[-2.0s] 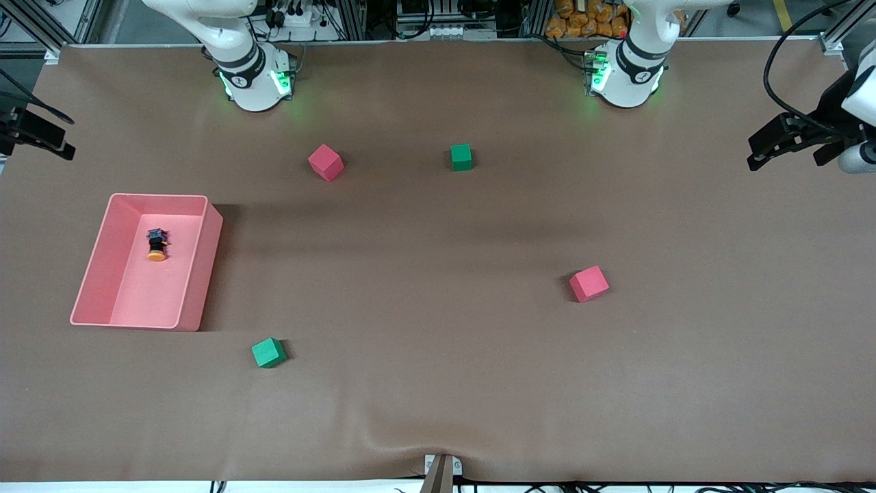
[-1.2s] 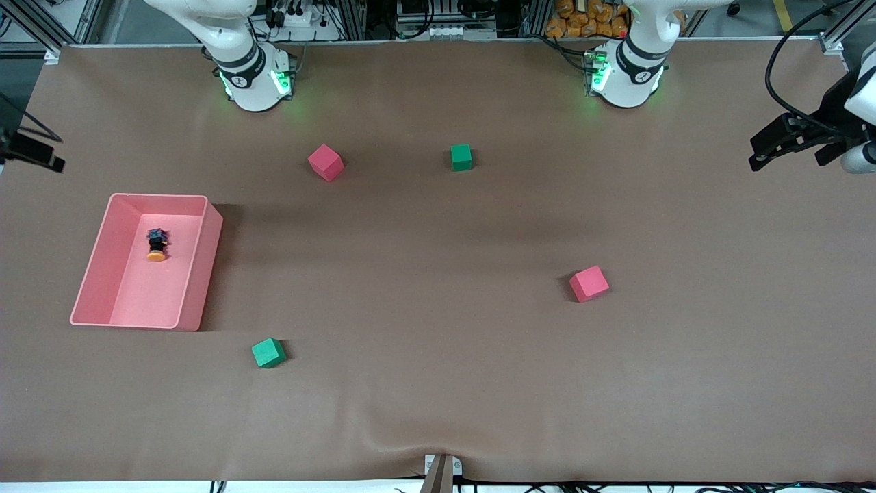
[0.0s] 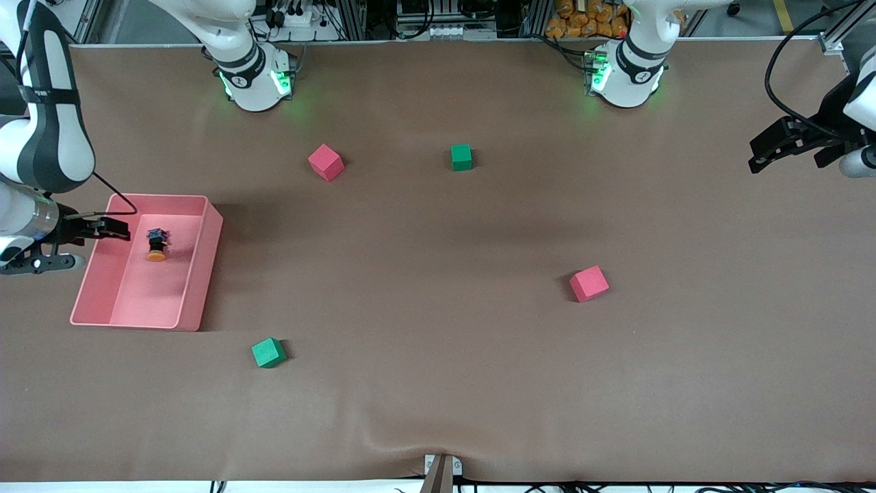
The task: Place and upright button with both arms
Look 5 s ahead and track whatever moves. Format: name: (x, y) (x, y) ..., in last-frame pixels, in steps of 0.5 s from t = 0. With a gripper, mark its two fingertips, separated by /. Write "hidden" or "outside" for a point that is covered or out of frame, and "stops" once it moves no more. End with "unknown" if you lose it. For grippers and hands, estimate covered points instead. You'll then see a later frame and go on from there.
black push button with orange cap: (156, 245) (156, 245) (156, 245) (156, 245) (156, 245) (156, 245) (154, 245) (151, 246) (146, 248) (133, 250) (159, 253)
robot's right gripper: (82, 241)/(125, 236) (93, 248)/(133, 233) (103, 259)/(139, 241) (129, 255)/(162, 238) (130, 254)/(163, 238) (132, 254)/(165, 239) (131, 254)/(164, 238) (142, 250)/(157, 243) (138, 253)/(152, 247) (110, 257)/(125, 248) (137, 260)/(152, 251)

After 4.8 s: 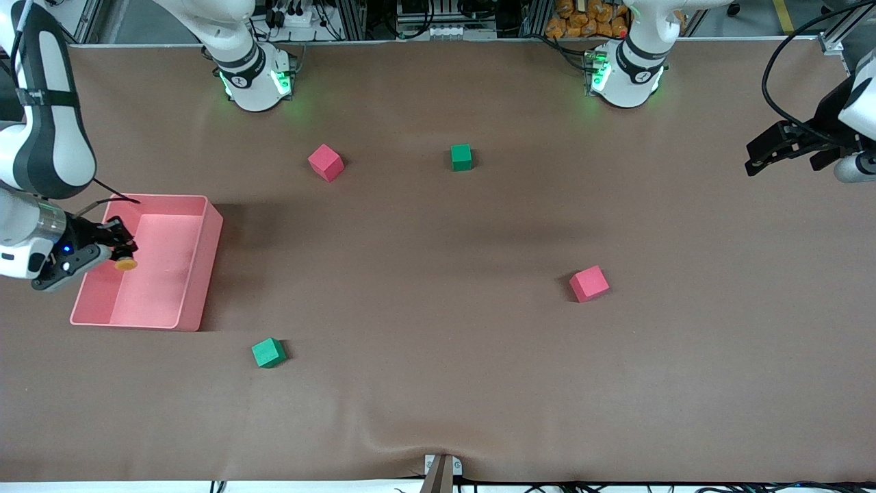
black push button with orange cap: (125, 251) (223, 258) (322, 265) (409, 268) (427, 266) (441, 266) stops
robot's left gripper: (751, 171)/(811, 165) (748, 174)/(808, 168) (741, 177)/(799, 172) (737, 180)/(794, 176) (733, 182)/(790, 177) (700, 191)/(753, 189) (643, 197)/(694, 195) (612, 201)/(661, 199) (577, 200)/(625, 201) (533, 225)/(578, 229) (495, 238)/(538, 244)
robot's right gripper: (117, 256)/(132, 247) (216, 265)/(231, 257) (341, 275)/(357, 271) (413, 268)/(429, 265) (439, 259)/(453, 257) (438, 268)/(451, 265) (426, 271)/(456, 266) (414, 271)/(450, 265) (336, 267)/(379, 260) (253, 252)/(298, 247) (172, 236)/(218, 232)

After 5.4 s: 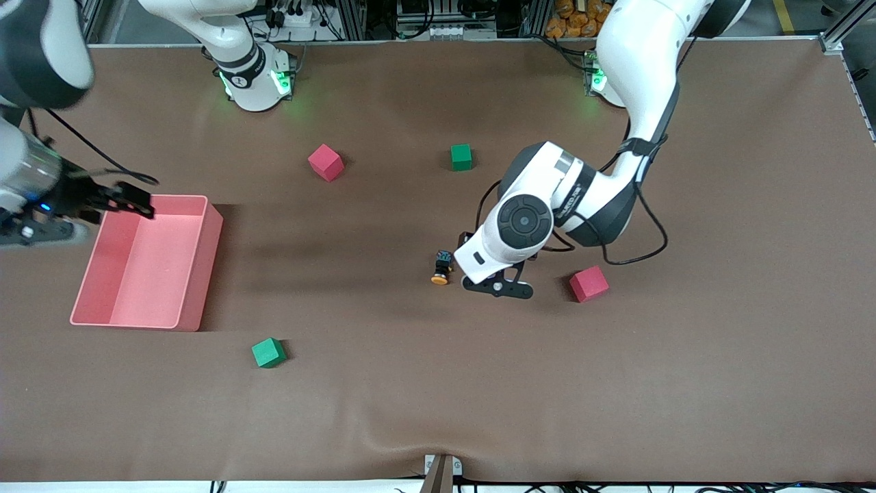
black push button with orange cap: (442, 267) hidden hidden hidden hidden hidden hidden hidden hidden hidden (415, 268)
robot's left gripper: (471, 249)/(512, 255) (438, 254)/(475, 258) (424, 255)/(461, 259) (425, 257)/(461, 261) (425, 261)/(458, 265) (427, 262)/(456, 265) (428, 265)/(454, 268) (432, 268)/(448, 270) (428, 273)/(444, 275) (422, 277)/(439, 276) (402, 268)/(420, 263)
robot's right gripper: (100, 218)/(150, 213) (36, 161)/(94, 157) (17, 144)/(78, 136) (16, 146)/(75, 145) (21, 149)/(78, 149) (13, 147)/(69, 149) stops

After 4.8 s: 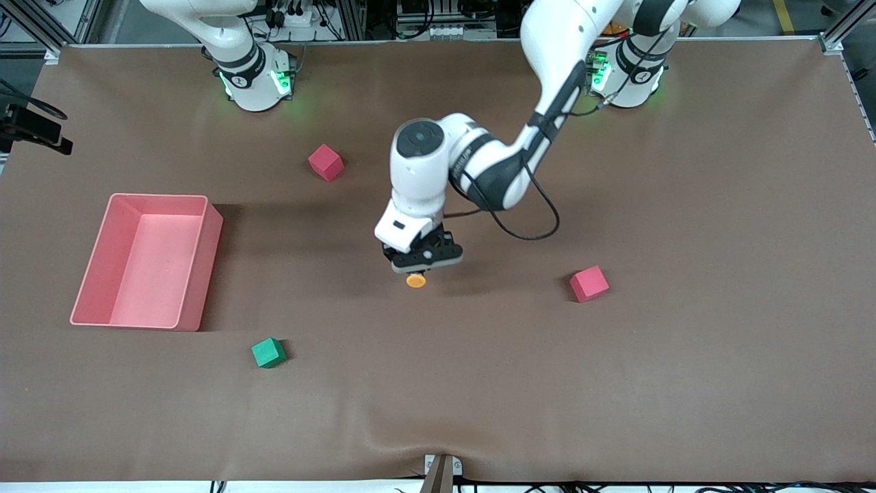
black push button with orange cap: (416, 273) (413, 259) (432, 256) (430, 253) (428, 249) (426, 247) (430, 249) stops
robot's left gripper: (407, 270)/(425, 267) (404, 263)/(421, 256) (424, 262)/(439, 252) (429, 257)/(443, 248) (419, 252)/(432, 246) (422, 256)/(437, 250) stops

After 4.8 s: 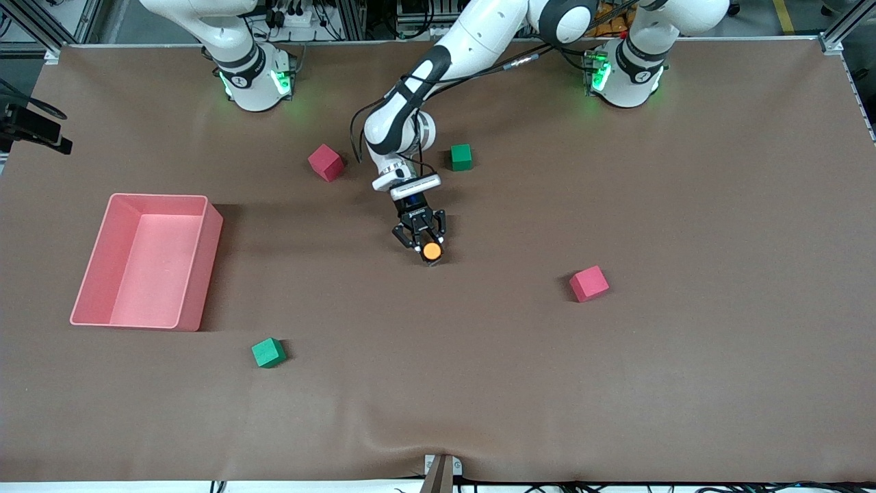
robot's left gripper: (427, 261)/(441, 255) (426, 261)/(440, 255) (418, 260)/(445, 250) (405, 249)/(436, 238) (401, 221)/(432, 207) (397, 213)/(429, 195) (406, 219)/(443, 198) (444, 251)/(487, 228) (490, 282)/(539, 262) (570, 303)/(623, 289) (666, 292)/(722, 281)

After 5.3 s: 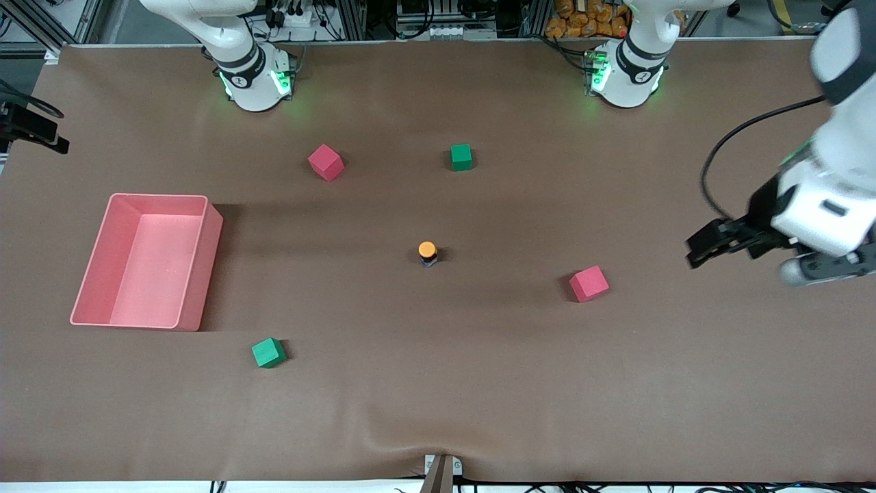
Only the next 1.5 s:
robot's left gripper: (693, 264)/(748, 254) (736, 196)/(790, 187) (763, 165)/(820, 159) (770, 164)/(829, 160)

